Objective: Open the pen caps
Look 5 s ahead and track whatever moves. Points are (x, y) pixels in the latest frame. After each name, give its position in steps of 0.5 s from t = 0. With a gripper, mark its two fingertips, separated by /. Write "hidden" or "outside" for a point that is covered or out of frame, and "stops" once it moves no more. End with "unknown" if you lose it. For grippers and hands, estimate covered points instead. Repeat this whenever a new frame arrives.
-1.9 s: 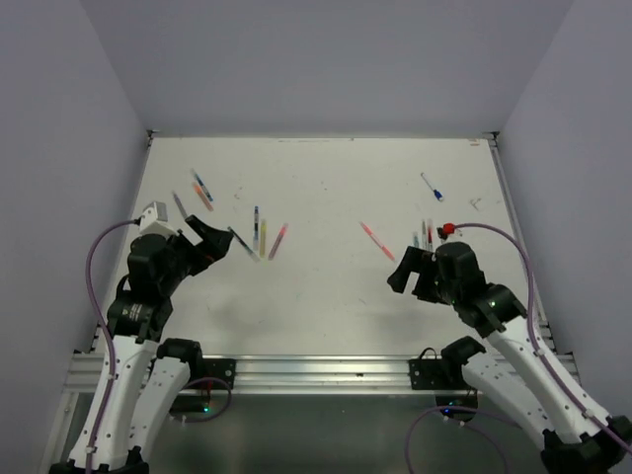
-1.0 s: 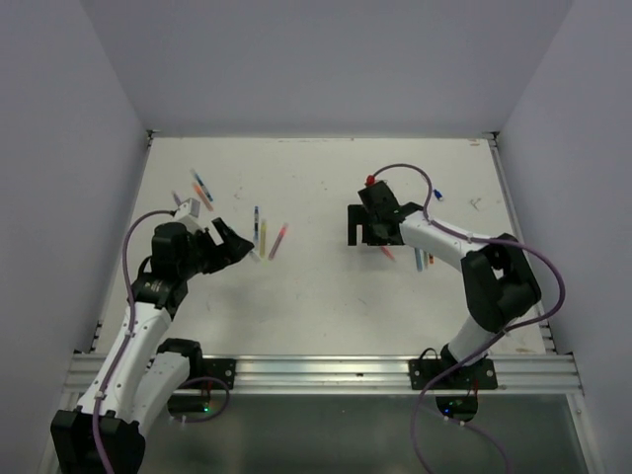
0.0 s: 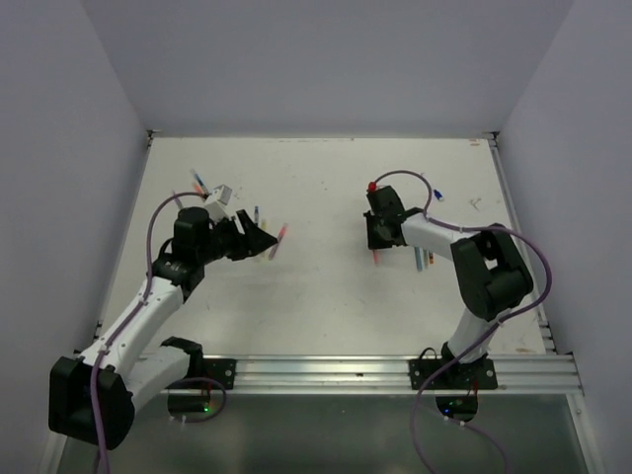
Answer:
orange-pink highlighter: (373, 244) (338, 263) (319, 269) (316, 269) (316, 268) (317, 267) (325, 269) (344, 273) (359, 262) (358, 253) (357, 253)
robot's left gripper: (262, 243)/(276, 240) (293, 241)/(301, 239) (305, 237)/(311, 235) (308, 238)/(313, 236) (310, 238)/(313, 237) (313, 239)/(313, 239) (311, 240)/(311, 240) (300, 210)/(300, 210) (310, 232)/(310, 232) (314, 248)/(314, 248) (307, 252)/(309, 252)
robot's right gripper: (372, 246)/(372, 246) (328, 270)/(329, 270) (320, 273)/(320, 273) (317, 273)/(317, 273) (316, 270)/(317, 270) (315, 269)/(318, 268) (311, 266)/(311, 266) (338, 273)/(339, 272) (359, 259)/(360, 259) (354, 250)/(356, 250) (351, 251)/(358, 251)

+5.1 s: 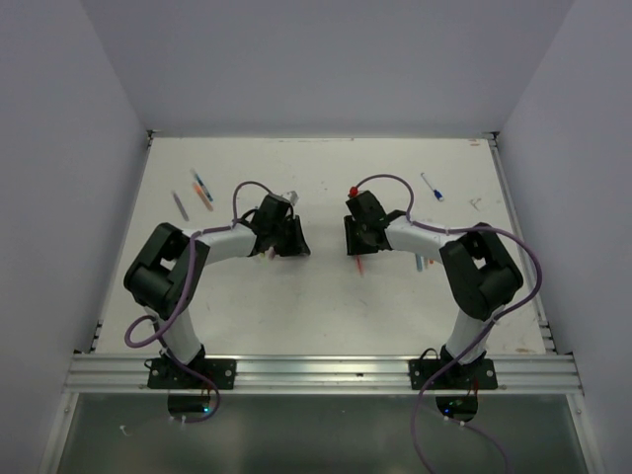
translucent pale pink cap: hidden (312, 259) (316, 263) (319, 269) (323, 275) (325, 277) hidden (331, 286) (333, 288) (338, 293) hidden
mauve-pink highlighter: (278, 242) (278, 242) (278, 242) (278, 242) (278, 242) (278, 242) (280, 241) (289, 251) (296, 259) (301, 262) hidden
pink cap: hidden hidden hidden (283, 229) hidden hidden hidden (294, 244) (296, 245) (298, 249) hidden
robot's left gripper: (306, 252)/(309, 252) (303, 252)/(309, 251) (283, 231)/(291, 231) (268, 233)/(277, 233) (274, 229)/(285, 230) (281, 229)/(285, 229) (285, 231)/(285, 231) (296, 230)/(296, 230) (297, 238)/(297, 238) (300, 241)/(300, 241) (300, 243)/(300, 243)
robot's right gripper: (350, 251)/(359, 250) (343, 251)/(364, 248) (345, 245)/(370, 242) (346, 254)/(370, 250) (345, 254)/(369, 251) (345, 256)/(370, 252) (329, 284)/(352, 278) (310, 278)/(329, 272) (293, 263)/(308, 260) (295, 267)/(297, 267) (307, 269)/(309, 268)

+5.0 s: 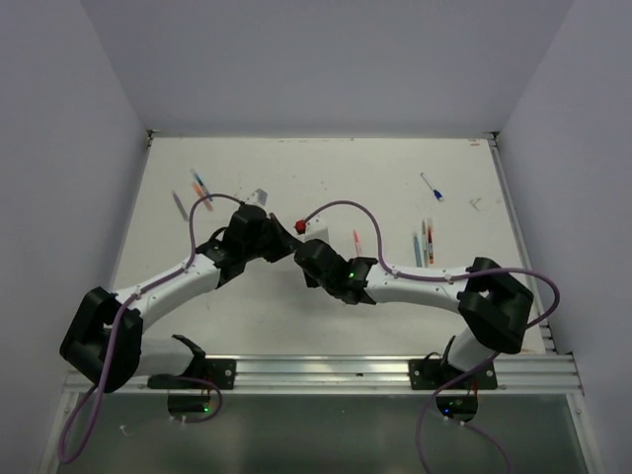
mauve-pink highlighter: hidden hidden (356, 250) (375, 252) hidden hidden (374, 253) (374, 253) (374, 253) (374, 253) hidden
pink cap: hidden hidden (303, 253) (316, 278) stops
robot's left gripper: (300, 243)/(300, 243) (288, 223)/(288, 223) (303, 251)/(303, 251) (317, 274)/(317, 274) (313, 276)/(317, 276) (309, 273)/(320, 272) (306, 268)/(320, 267) (304, 264)/(320, 264) (301, 267)/(318, 266) stops
robot's right gripper: (307, 269)/(310, 267) (312, 276)/(314, 275) (365, 250)/(368, 249) (373, 258)/(376, 258) (365, 253)/(376, 252) (375, 254)/(395, 255) (372, 301)/(384, 302) (366, 306)/(378, 309) (359, 315)/(370, 318) (355, 311)/(366, 314) (350, 306)/(353, 306)

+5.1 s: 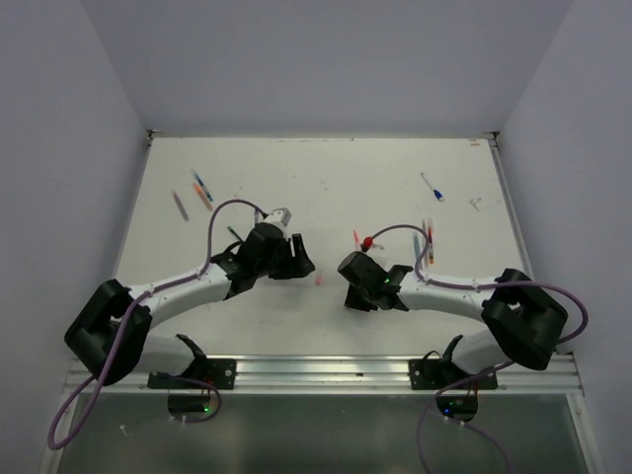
yellow highlighter: hidden hidden (263, 239) (263, 239) (263, 239) (263, 239) (263, 239) (263, 239) (263, 239) (267, 241) (279, 245)
yellow cap: hidden hidden (264, 225) (264, 225) hidden (264, 225) (264, 225) (264, 225) (264, 225) hidden (280, 231)
robot's left gripper: (295, 267)/(313, 266) (271, 258)/(291, 255) (257, 256)/(282, 251) (254, 244)/(280, 239) (246, 230)/(264, 226) (258, 222)/(266, 221) (263, 218)/(269, 217) (263, 222)/(270, 221) (263, 224)/(269, 223) (267, 223)/(269, 223) (277, 219)/(278, 219)
robot's right gripper: (347, 302)/(350, 303) (325, 282)/(328, 282) (321, 276)/(330, 277) (325, 277)/(334, 278) (327, 274)/(346, 273) (336, 274)/(354, 272) (340, 274)/(358, 272) (342, 277)/(360, 275) (343, 280)/(360, 279) (341, 280)/(359, 278) (318, 277)/(341, 274)

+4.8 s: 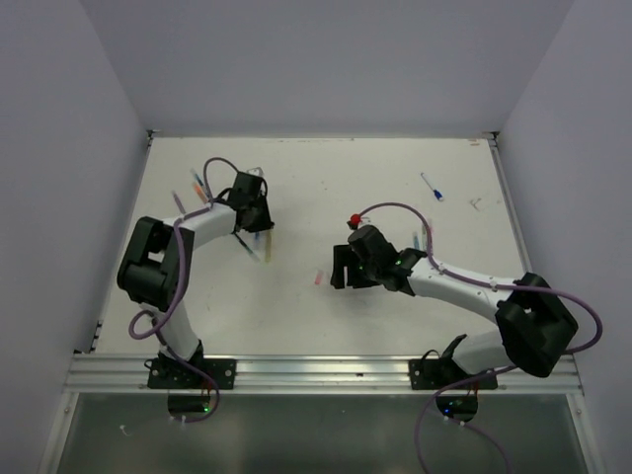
yellow highlighter: (269, 244) (294, 246) (303, 250) (304, 255) (305, 257) (308, 257) (313, 248) (339, 257) (390, 247) (392, 247) (386, 248)
yellow cap: (270, 230) (295, 232) (302, 235) (303, 240) (304, 243) (305, 242) (307, 233) (282, 218) hidden hidden (309, 277)
robot's left gripper: (270, 226)/(271, 226) (296, 225)/(297, 225) (304, 231)/(305, 230) (304, 233)/(307, 233) (305, 237)/(309, 236) (308, 232)/(308, 232) (308, 227)/(308, 227) (280, 211)/(280, 211) (301, 259)/(301, 259) (302, 270)/(302, 270) (303, 270)/(308, 269)
robot's right gripper: (332, 281)/(354, 279) (301, 265)/(319, 262) (294, 256)/(305, 255) (302, 260)/(303, 259) (301, 263)/(302, 263) (308, 260)/(309, 259) (315, 254)/(317, 253) (334, 267)/(335, 267) (391, 248)/(393, 248) (391, 254)/(393, 254) (384, 252)/(386, 252)

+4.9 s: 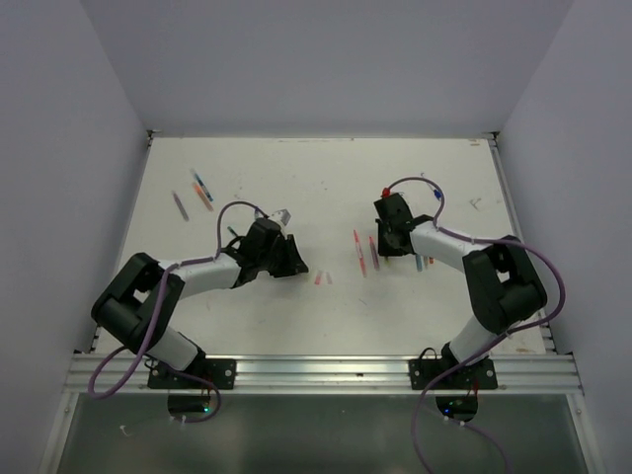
translucent pale pink cap: (329, 278) (335, 278) (342, 278) stops
pink cap: (318, 277) (328, 280) (333, 282) stops
yellow cap: (307, 276) (322, 277) (328, 279) stops
blue pen with clear cap: (256, 227) (256, 227) hidden hidden (256, 227) (256, 227) (257, 226) (266, 223) (300, 228) (312, 234) (314, 239)
robot's left gripper: (302, 270)/(307, 269) (302, 274)/(307, 273) (301, 252)/(307, 252) (286, 242)/(295, 240) (249, 215)/(262, 212) (242, 221)/(257, 217) (250, 224)/(258, 222) (264, 219)/(264, 219) (298, 215)/(298, 215) (313, 233)/(313, 233) (315, 235)/(315, 235)
robot's right gripper: (385, 252)/(387, 251) (382, 252)/(384, 252) (375, 251)/(380, 251) (372, 246)/(383, 246) (348, 264)/(358, 262) (347, 264)/(358, 262) (347, 264)/(358, 262) (346, 266)/(357, 264) (333, 261)/(344, 261) (318, 237)/(329, 238) (318, 217)/(329, 219)

